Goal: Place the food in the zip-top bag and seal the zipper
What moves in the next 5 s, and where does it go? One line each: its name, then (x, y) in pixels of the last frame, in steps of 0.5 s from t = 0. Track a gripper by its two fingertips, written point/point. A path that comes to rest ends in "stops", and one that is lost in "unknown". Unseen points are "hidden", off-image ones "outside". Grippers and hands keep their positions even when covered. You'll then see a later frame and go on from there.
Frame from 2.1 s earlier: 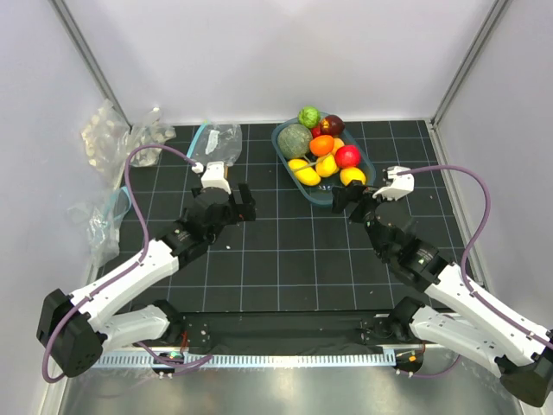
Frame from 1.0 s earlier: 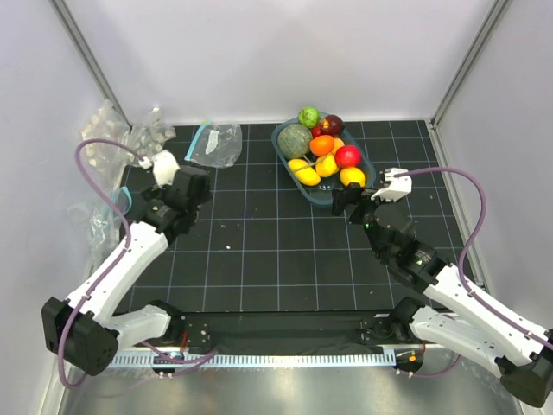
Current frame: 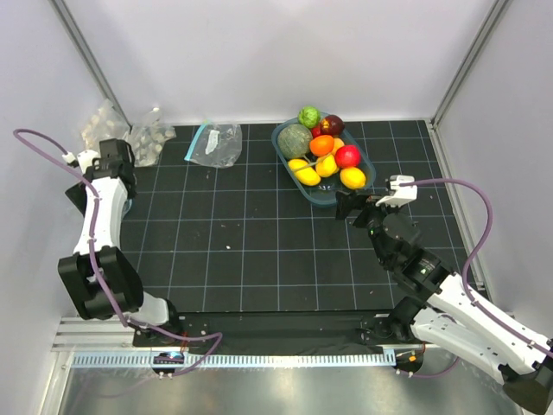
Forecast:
clear zip-top bag with blue zipper: (101, 225) (101, 223) (206, 179) (269, 176) (273, 182) (279, 188) (298, 198) (302, 205) (304, 209) (311, 216) (313, 217)
robot's left gripper: (88, 223)/(114, 205) (109, 219)/(109, 219) (209, 187)/(209, 187) (264, 188)/(264, 188) (264, 198)/(264, 198) (281, 200)/(281, 200) (290, 208)/(290, 208) (294, 212)/(294, 212) (295, 212)/(295, 212) (259, 201)/(276, 200) (272, 211)/(293, 217)
robot's right gripper: (339, 192)/(370, 194) (339, 192)/(369, 193) (332, 195)/(363, 196) (332, 196)/(363, 197) (313, 202)/(341, 199) (315, 199)/(343, 195) (322, 198)/(349, 197) (326, 197)/(352, 197) (334, 197)/(335, 197) stops

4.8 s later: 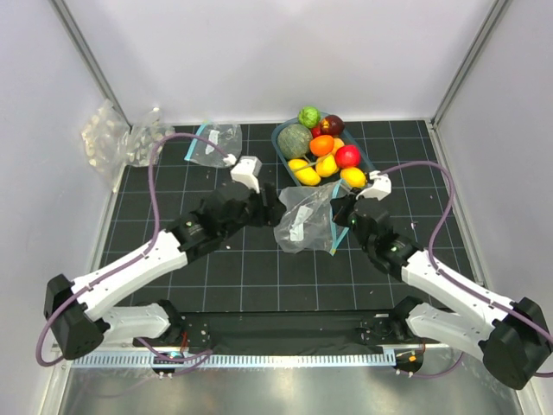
clear zip-top bag with blue zipper: (311, 218) (316, 216) (320, 218) (321, 221) (312, 223) (306, 218) (288, 211) (259, 198) (249, 197) stops
robot's left gripper: (264, 204)/(285, 207) (282, 211)/(303, 219) (298, 216)/(318, 231) (306, 215)/(327, 231) (312, 214)/(333, 231) (317, 211)/(317, 211) (289, 200)/(289, 200) (254, 188)/(254, 188) (244, 188)/(244, 188) stops
robot's right gripper: (334, 201)/(334, 201) (342, 197)/(343, 198) (336, 200)/(336, 200) (328, 200)/(328, 200) (323, 202)/(323, 202) (321, 201)/(322, 202) (322, 198)/(337, 206) (316, 200)/(338, 203) (311, 176)/(331, 179) (323, 196)/(332, 198) (348, 196)/(359, 202)

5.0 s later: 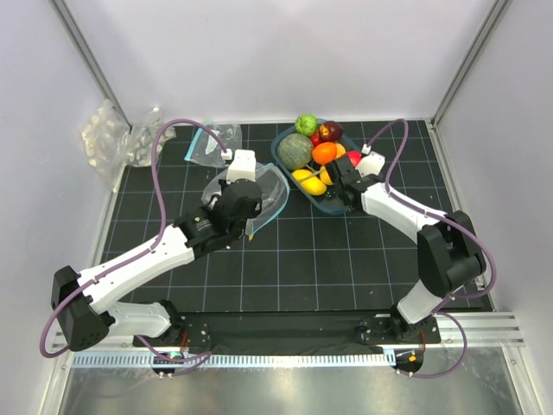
clear zip-top bag with blue zipper: (248, 197) (248, 197) (248, 198) (250, 200) (254, 203) (255, 205) (253, 207) (251, 209) (255, 213) (260, 221) (264, 233)
green netted melon: (295, 150) (296, 169) (296, 180) (296, 181) (295, 181) (295, 181) (301, 182) (308, 184) (301, 201) (295, 209) (298, 214)
dark red apple: (330, 131) (324, 142) (321, 149) (320, 149) (319, 149) (317, 149) (315, 151) stops
blue plastic tray: (324, 168) (328, 177) (333, 183) stops
bumpy light green fruit: (306, 124) (298, 139) (294, 150) (294, 150) (293, 150) (291, 151) (293, 172) (296, 196) hidden hidden hidden
orange: (324, 153) (328, 164) (328, 171) (327, 171) (326, 173) (326, 181) (329, 185) (333, 189) stops
yellow mango: (308, 182) (319, 197) (323, 205) (323, 205) (322, 205) (322, 206) (326, 207) stops
round golden yellow fruit: (331, 174) (338, 183) (340, 188) hidden hidden hidden hidden (359, 202) hidden hidden hidden
peach: (335, 152) (334, 161) (332, 166) (331, 166) (330, 166) (327, 167) stops
red tomato-like fruit: (315, 139) (311, 152) (308, 161) (307, 161) (307, 161) (305, 162) (301, 164) (297, 167) stops
robot's left gripper: (244, 188)/(244, 188) (243, 188)/(243, 188) (244, 189)/(244, 189) (247, 191)/(247, 191) (250, 192)/(250, 192) (250, 194)/(250, 194) (252, 194)/(252, 194) (256, 197)/(256, 197) (255, 199)/(255, 199) (262, 204)/(262, 204) (278, 214)/(278, 214)
robot's right gripper: (348, 195)/(359, 201) (363, 192)/(380, 204) (358, 194)/(376, 204) (325, 193)/(342, 199) (325, 195)/(326, 196) (323, 193)/(324, 193) (322, 186)/(322, 186) (341, 179)/(342, 179) (341, 188)/(341, 187) (328, 186)/(329, 186) (327, 188)/(327, 188)

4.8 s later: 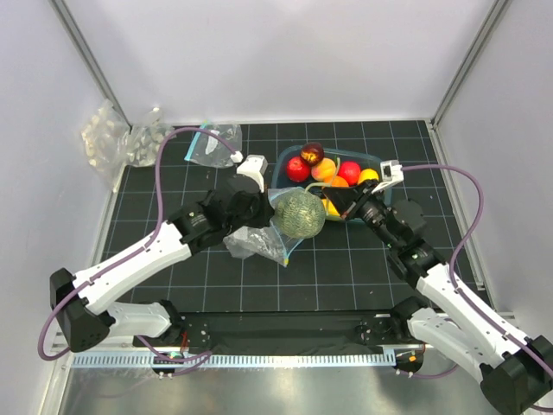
clear zip-top bag with blue zipper: (264, 229) (264, 242) (255, 242) (249, 236) (251, 244) (246, 247) (242, 247) (241, 244) (244, 241) (253, 248) (263, 251)
green netted melon: (299, 214) (297, 214) (277, 221) (265, 225) (252, 237) (240, 247) (236, 253) (242, 249) (247, 247) (251, 254) (258, 257)
robot's left gripper: (273, 211)/(273, 211) (286, 220)/(286, 220) (283, 216)/(283, 216) (278, 216)/(278, 216) (269, 212)/(269, 212) (268, 210)/(268, 210) (265, 211)/(265, 211) (251, 205)/(251, 205) (246, 204)/(246, 204) (266, 214)/(266, 214) (281, 228)/(281, 228)
robot's right gripper: (326, 188)/(327, 188) (323, 192)/(324, 192) (294, 204)/(294, 204) (290, 201)/(291, 201) (282, 206)/(283, 206) (267, 217)/(268, 216) (262, 222)/(263, 222) (268, 223)/(268, 222) (275, 222)/(276, 221) (272, 229)/(273, 229) (276, 225)/(276, 225)

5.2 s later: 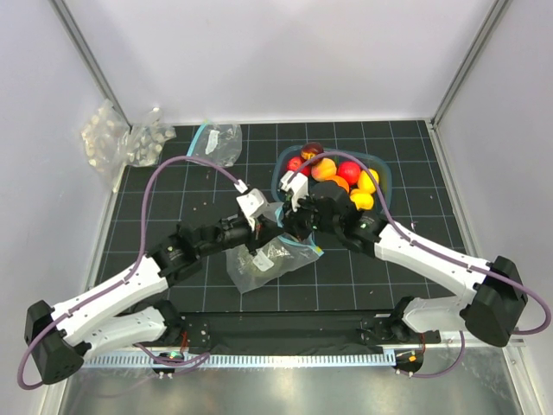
clear zip-top bag with blue zipper: (268, 250) (264, 248) (274, 230) (272, 225) (271, 222) (280, 216) (279, 213) (244, 212) (251, 210) stops
green netted melon: (261, 257) (257, 257) (268, 235) (265, 231) (264, 229) (273, 224) (271, 226) (227, 227) (244, 226) (240, 222) (237, 221)
robot's left gripper: (284, 229)/(284, 229) (270, 220)/(270, 220) (268, 216)/(268, 216) (259, 206)/(259, 206) (258, 205)/(258, 205) (254, 201)/(254, 201) (257, 210)/(257, 210) (238, 195)/(238, 195) (227, 183)/(227, 183) (232, 190)/(232, 190) (232, 191)/(232, 191)
robot's right gripper: (279, 226)/(279, 225) (267, 235)/(275, 225) (276, 219)/(287, 208) (295, 207)/(306, 202) (300, 205)/(314, 200) (307, 205)/(307, 205) (320, 182)/(320, 182) (299, 184)/(300, 184) (283, 190)/(283, 190) (283, 194)/(304, 188) (305, 179)/(336, 178)

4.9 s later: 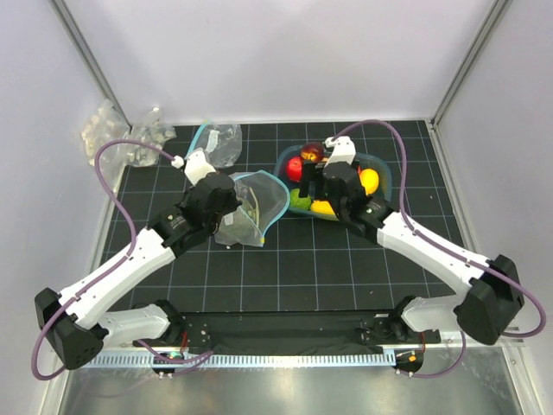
dark red apple: (312, 153) hidden hidden hidden (313, 173) (280, 192) (266, 202) (251, 193) stops
robot's right gripper: (302, 179)/(333, 177) (302, 165)/(331, 167) (301, 152)/(328, 155) (305, 157)/(327, 158) (307, 172)/(329, 174) (269, 201)/(287, 191) (261, 210)/(279, 199) (243, 196)/(263, 186) (238, 193)/(258, 184) (249, 188)/(269, 178) (236, 199)/(255, 189)

